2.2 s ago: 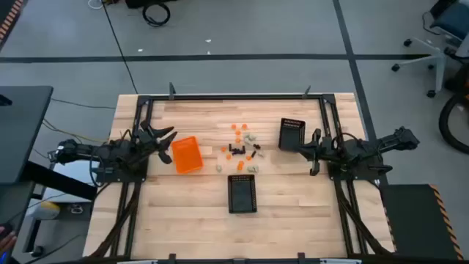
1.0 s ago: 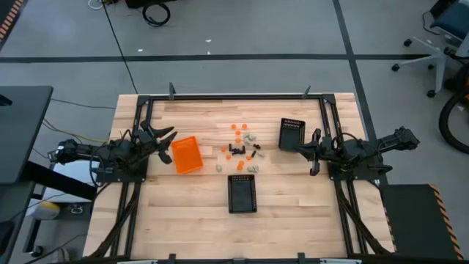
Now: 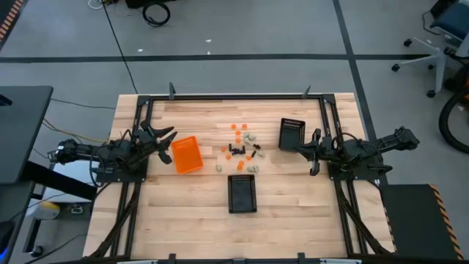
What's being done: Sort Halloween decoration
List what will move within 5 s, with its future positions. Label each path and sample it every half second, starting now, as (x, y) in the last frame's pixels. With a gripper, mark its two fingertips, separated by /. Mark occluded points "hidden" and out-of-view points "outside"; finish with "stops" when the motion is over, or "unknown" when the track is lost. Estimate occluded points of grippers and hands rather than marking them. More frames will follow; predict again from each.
robot's left gripper: (174, 128)/(177, 133) (172, 126)/(174, 129) (172, 126)/(174, 129) (172, 126)/(174, 129) (180, 134)/(182, 139) (190, 139)/(192, 145) (194, 133)/(198, 141) (193, 129)/(197, 137) stops
robot's right gripper: (293, 147)/(293, 147) (293, 143)/(293, 143) (297, 137)/(297, 137) (297, 136)/(297, 135) (285, 136)/(285, 136) (269, 143)/(270, 142) (254, 144)/(258, 135) (251, 137)/(254, 129) (251, 140)/(253, 133) stops

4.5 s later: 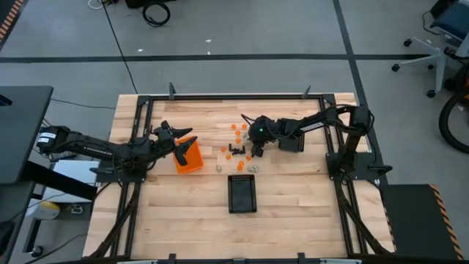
pale ghost figurine: (245, 136) (245, 136) (245, 136) (244, 135) (243, 134) (239, 125) (235, 114) stops
robot's left gripper: (193, 129)/(197, 137) (193, 129)/(197, 137) (193, 129)/(197, 137) (193, 129)/(197, 136) (193, 129)/(197, 137) (194, 132)/(198, 140) (190, 122)/(196, 131) (190, 121)/(195, 129) stops
robot's right gripper: (251, 140)/(252, 137) (251, 140)/(252, 136) (247, 140)/(249, 131) (244, 137)/(246, 129) (244, 138)/(246, 130) (243, 138)/(244, 133) (240, 131)/(242, 124) (242, 128)/(245, 120) (243, 130)/(245, 124) (246, 130)/(247, 126) (261, 131)/(263, 127)

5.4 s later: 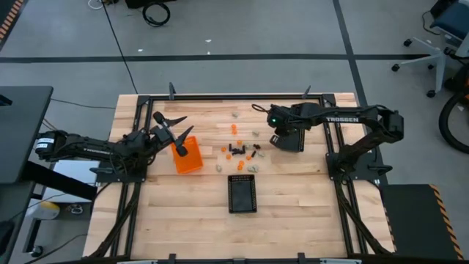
robot's right gripper: (279, 133)/(281, 129) (284, 141)/(286, 138) (288, 141)/(290, 138) (287, 141)/(291, 137) (271, 129)/(274, 124) (248, 133)/(251, 128) (254, 134)/(258, 127) (254, 137)/(257, 131) (255, 138)/(257, 134) (253, 142)/(254, 138) (245, 162)/(245, 158)

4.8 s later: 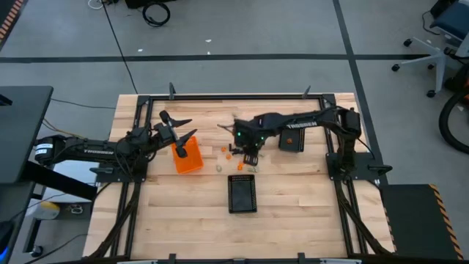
robot's right gripper: (247, 155)/(247, 151) (242, 181)/(242, 177) (241, 191)/(241, 187) (243, 195)/(242, 190) (243, 196)/(241, 189) (245, 191)/(243, 183) (247, 178)/(245, 170) (258, 167)/(257, 158) (260, 158)/(262, 149) (260, 160)/(262, 153) (260, 157)/(260, 154)

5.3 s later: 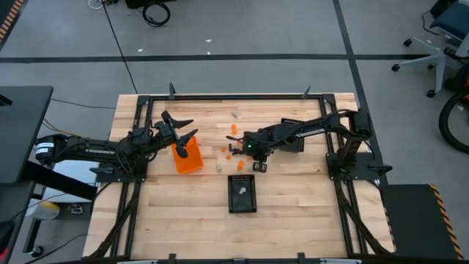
robot's left gripper: (194, 120)/(198, 129) (194, 121)/(198, 129) (193, 120)/(198, 129) (194, 121)/(198, 130) (194, 121)/(198, 130) (201, 135)/(201, 144) (216, 145)/(217, 153) (222, 163)/(222, 171) (220, 162)/(219, 170) stops
robot's right gripper: (255, 157)/(256, 154) (244, 183)/(243, 178) (242, 195)/(241, 191) (243, 196)/(242, 189) (242, 178)/(242, 171) (246, 162)/(247, 154) (251, 148)/(253, 141) stops

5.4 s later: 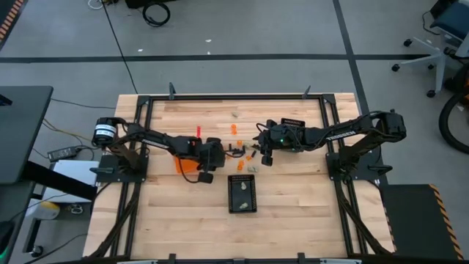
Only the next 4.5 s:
pale ghost figurine: (219, 167) (235, 176) (246, 187) (244, 193) (240, 198) stops
robot's left gripper: (221, 163)/(220, 166) (235, 172)/(234, 175) (244, 187)/(243, 190) (247, 190)/(247, 193) (246, 174)/(245, 178) (246, 161)/(246, 165) (234, 143)/(235, 146) (235, 145)/(237, 153) (237, 148)/(238, 156) (236, 150)/(237, 154)

